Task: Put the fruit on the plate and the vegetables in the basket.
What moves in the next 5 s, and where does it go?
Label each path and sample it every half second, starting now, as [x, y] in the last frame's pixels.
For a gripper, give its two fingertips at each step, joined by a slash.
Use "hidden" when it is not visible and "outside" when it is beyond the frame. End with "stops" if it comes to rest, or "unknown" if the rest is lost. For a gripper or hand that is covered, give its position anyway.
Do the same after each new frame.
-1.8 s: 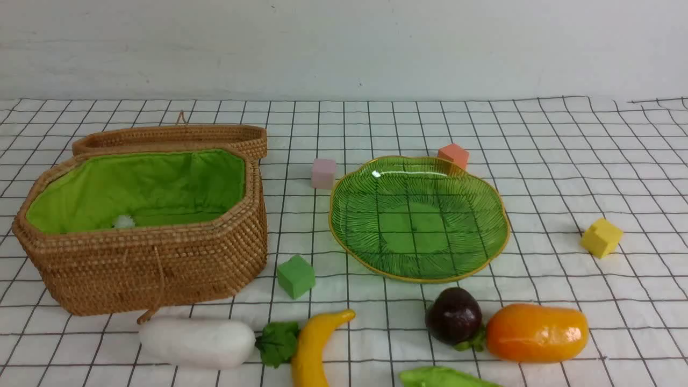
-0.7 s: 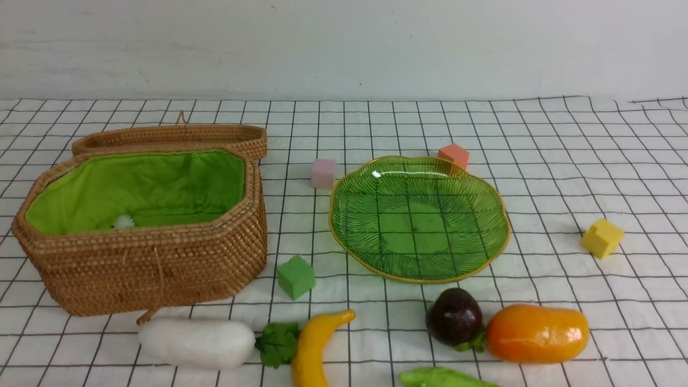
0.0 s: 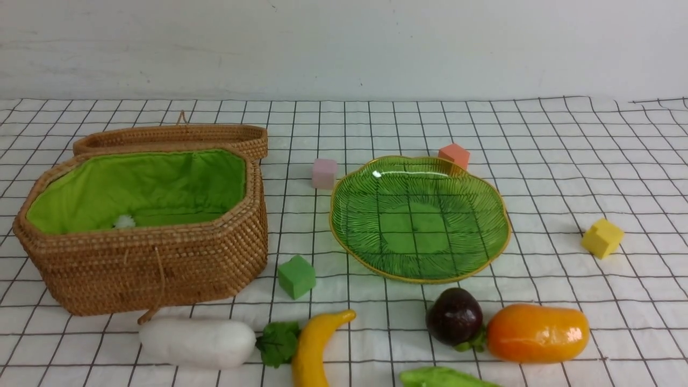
orange carrot with green leaves: hidden hidden hidden hidden [134, 330] [134, 149] [151, 195] [163, 222] stops
white radish with green leaves: [212, 343] [212, 343] [212, 343] [212, 343] [212, 343] [212, 343] [212, 343] [212, 345] [210, 332] [202, 295] [190, 268]
robot's left gripper: outside [48, 331]/[76, 345] [160, 386]/outside outside [135, 331]/[144, 368] [143, 130]/[154, 161] [108, 163]/[130, 222] [200, 296]/[199, 350] [206, 336]/[203, 382] [144, 188]/[155, 239] [131, 169]/[144, 210]

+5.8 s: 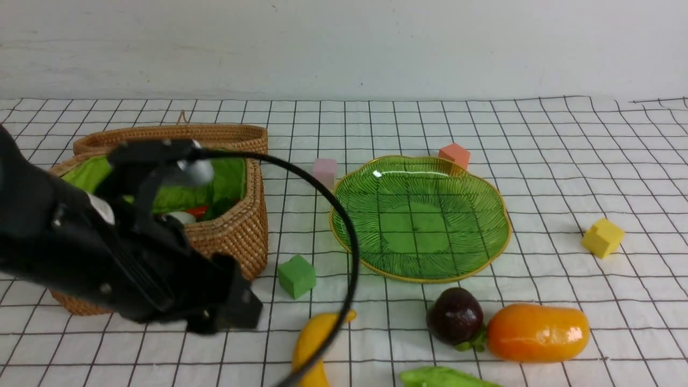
yellow banana: [313, 355] [312, 353] [329, 328] [374, 189] [387, 226] stops
robot's left gripper: [210, 310]/[253, 319] outside [309, 330]/[340, 333] [360, 178]/[385, 173] [343, 213]/[391, 208] outside outside outside outside outside outside

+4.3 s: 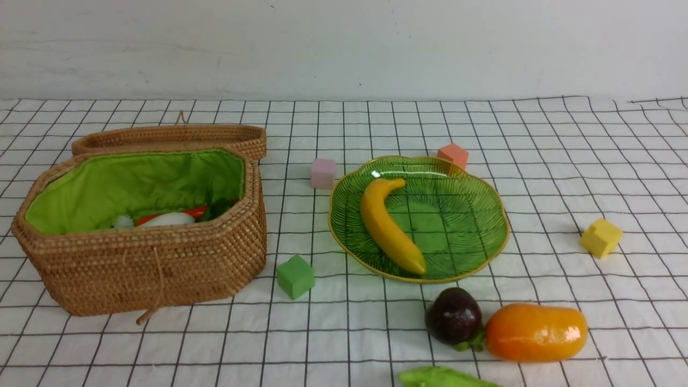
orange mango: [536, 333] [536, 333] [536, 333] [536, 333] [536, 333] [536, 333] [539, 335] [509, 281] [457, 188] [439, 199] [449, 209]
robot's right gripper: outside outside outside outside outside [544, 283]/[562, 264] [530, 337]/[532, 283] [543, 368]/[539, 328] [425, 162]/[456, 145] [414, 228]/[451, 213] [441, 203]/[482, 184]

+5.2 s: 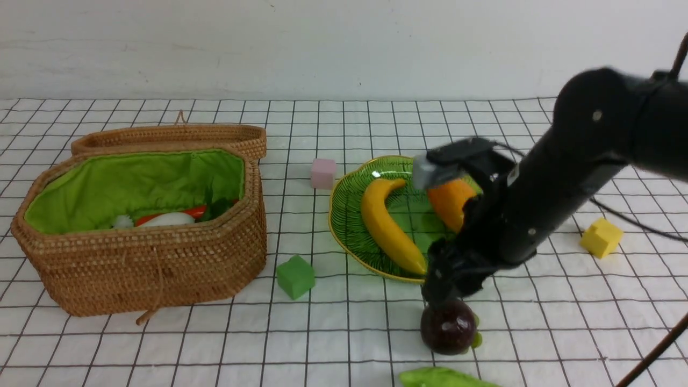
orange mango: [458, 206] [441, 209] [435, 211] [416, 215] stops
dark purple mangosteen: [449, 326] [447, 334] [463, 169] [462, 203] [455, 219] [459, 219] [459, 219] [459, 219] hidden [459, 219] [459, 219]
light green gourd: [449, 383] [449, 383] [449, 383] [449, 383] [449, 383] [413, 331] [321, 203] [212, 133] [133, 162] [140, 190] [140, 190]
robot's right gripper: [429, 289]/[467, 266] [429, 341]/[458, 318] [446, 172]/[481, 159] [449, 203]/[484, 196] [495, 144]/[540, 126] outside/[488, 352] outside/[444, 377] [159, 110]/[186, 89] [132, 180]/[171, 142] [383, 30]/[384, 29] [645, 294]/[645, 294]

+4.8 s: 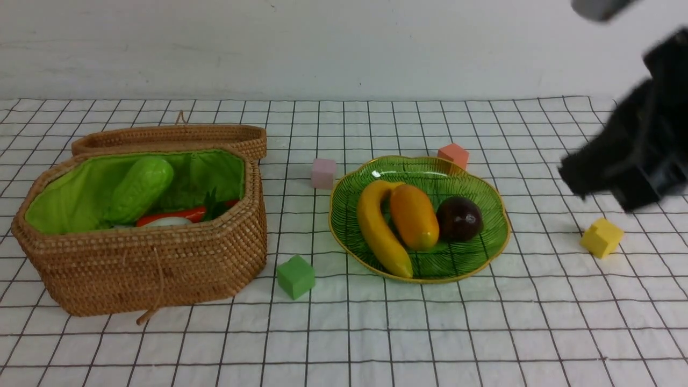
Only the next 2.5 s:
robot's right gripper: [562, 165]/[562, 165] outside outside outside stops

